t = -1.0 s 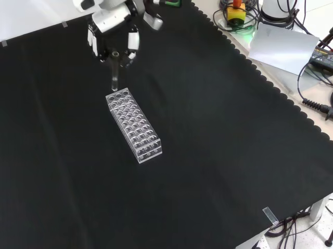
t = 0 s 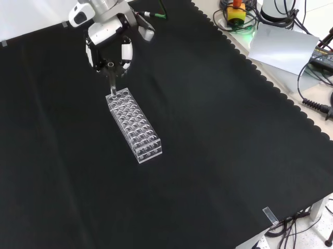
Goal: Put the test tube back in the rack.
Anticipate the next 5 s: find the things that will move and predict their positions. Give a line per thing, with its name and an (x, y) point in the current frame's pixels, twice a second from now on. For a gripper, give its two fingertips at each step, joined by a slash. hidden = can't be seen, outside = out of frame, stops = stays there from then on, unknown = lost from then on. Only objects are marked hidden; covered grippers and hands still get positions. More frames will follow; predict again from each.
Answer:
clear glass test tube: (112, 80) (114, 86) (115, 92) (117, 98) (117, 98) (116, 99) (116, 104) (120, 108) (121, 111) stops
black and white robot gripper: (107, 74)/(116, 71) (108, 80)/(117, 77) (109, 86)/(118, 83) (110, 92)/(119, 89) (111, 92)/(120, 89) (110, 94)/(118, 91) (110, 99)/(119, 96) (113, 104)/(122, 100) (112, 103)/(122, 99) (104, 97)/(119, 91) (97, 90)/(116, 84)

